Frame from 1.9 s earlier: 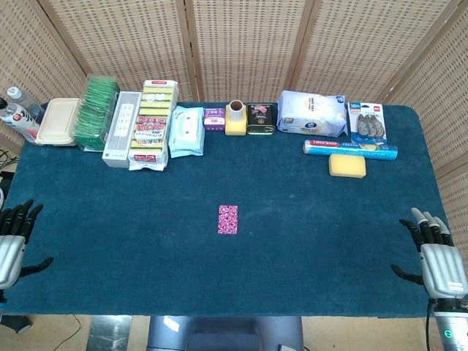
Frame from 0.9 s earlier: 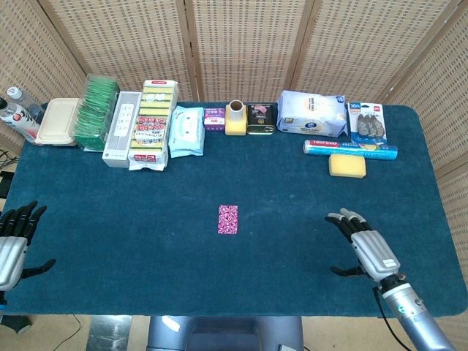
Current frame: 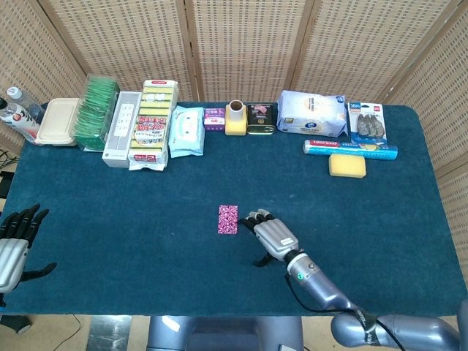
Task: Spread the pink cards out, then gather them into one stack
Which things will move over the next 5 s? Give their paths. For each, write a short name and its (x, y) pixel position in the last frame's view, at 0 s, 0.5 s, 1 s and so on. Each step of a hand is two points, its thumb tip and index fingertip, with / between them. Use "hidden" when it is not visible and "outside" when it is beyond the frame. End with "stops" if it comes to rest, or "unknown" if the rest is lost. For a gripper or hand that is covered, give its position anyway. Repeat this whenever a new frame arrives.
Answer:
pink patterned card: (228, 219) (228, 219) (229, 221) (242, 219) (252, 219) (253, 218) (256, 216) (274, 208) (283, 205) stops
pink patterned card: (228, 219) (228, 219) (228, 220) (232, 221) (233, 221) (233, 221) (233, 221) (233, 221) (233, 221) (233, 221) (242, 223)
right robot hand: (254, 263)/(238, 221) (231, 259)/(220, 218) (232, 265)/(219, 225) (253, 262)/(240, 222) (273, 255)/(261, 214) (264, 259)/(250, 216) (265, 256)/(252, 215) (279, 248)/(268, 208) (264, 253)/(252, 212) (244, 263)/(230, 223) (250, 268)/(236, 229)

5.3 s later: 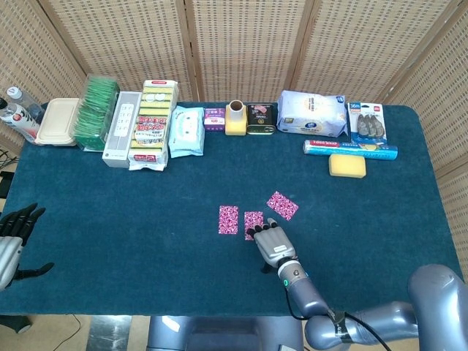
pink patterned card: (254, 226) (265, 230) (268, 233) (268, 233) (268, 233) (268, 233) (272, 231) (282, 226) (287, 223) stops
right robot hand: (263, 271)/(248, 232) (275, 276)/(260, 236) (274, 279)/(257, 239) (264, 285)/(248, 246) (279, 280)/(264, 242) (278, 282)/(263, 243) (275, 283)/(261, 244) (287, 275)/(275, 236) (288, 262)/(280, 226) (277, 263)/(269, 224) (279, 259)/(272, 220)

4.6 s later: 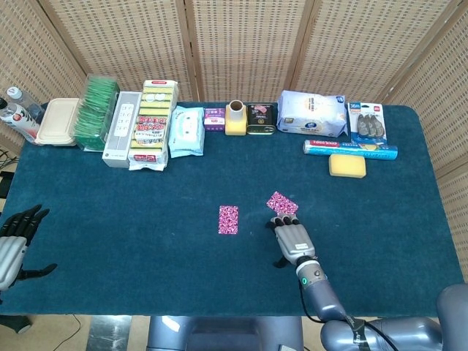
pink patterned card: (287, 223) (287, 223) (287, 223) (281, 229) (277, 236) (275, 240) stops
right robot hand: (274, 265)/(266, 225) (280, 258)/(273, 219) (286, 255)/(281, 217) (283, 262)/(276, 223) (276, 261)/(269, 223) (271, 256)/(267, 219) (271, 246)/(275, 209) (277, 227)/(285, 194) (275, 220)/(286, 189) (277, 219)/(288, 190) (278, 218)/(289, 192)

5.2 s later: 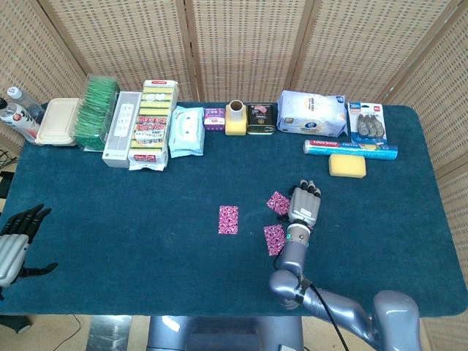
pink patterned card: (282, 205) (282, 204) (282, 203) (277, 217) (271, 234) (268, 247) (271, 249) (268, 239) (273, 233) (273, 237) (271, 243)
left robot hand: (58, 264)/(51, 209) (58, 263)/(51, 208) (58, 263)/(51, 208) (57, 266)/(52, 211) (59, 267)/(54, 212) (61, 268)/(58, 212) (63, 268)/(61, 212) (64, 267)/(61, 212) (64, 266)/(61, 212) (66, 267)/(64, 213) (69, 268)/(68, 214)
right robot hand: (279, 218)/(290, 192) (279, 216)/(289, 195) (281, 216)/(290, 194) (277, 229)/(284, 207) (274, 247)/(276, 224) (273, 260)/(270, 235) (282, 260)/(267, 236) (276, 248)/(263, 226) (282, 241)/(264, 217) (281, 244)/(262, 224) (278, 247)/(257, 227)

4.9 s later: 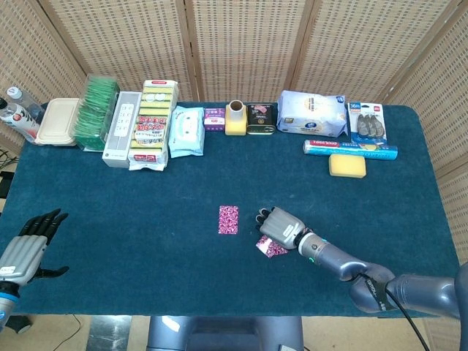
pink patterned card: (271, 243) (271, 243) (271, 243) (271, 243) (271, 243) (272, 243) (273, 243) (279, 242) (287, 237) (289, 234) (295, 230)
pink patterned card: (275, 240) (275, 240) (275, 240) (275, 240) (275, 240) (275, 240) (276, 240) (279, 239) (285, 235) (287, 234) (297, 230)
right robot hand: (278, 247)/(257, 227) (277, 248)/(254, 227) (274, 259)/(247, 231) (265, 273)/(243, 240) (258, 271)/(240, 239) (260, 270)/(243, 237) (267, 273)/(251, 239) (276, 275)/(260, 241) (287, 277)/(269, 243) (290, 278)/(274, 243) (302, 275)/(287, 241)

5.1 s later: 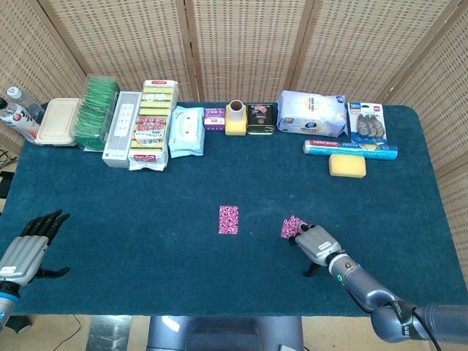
pink patterned card: (228, 219) (228, 219) (228, 219) (228, 219) (228, 219) (228, 219) (232, 219) (238, 219) (238, 219) (241, 220) (249, 222)
right robot hand: (304, 275)/(290, 241) (289, 274)/(281, 239) (264, 264)/(257, 230) (236, 254)/(231, 221) (222, 248)/(219, 215) (220, 246)/(218, 215) (228, 246)/(227, 216) (241, 243)/(242, 213) (236, 241)/(236, 211) (240, 244)/(240, 213) (252, 250)/(252, 219)

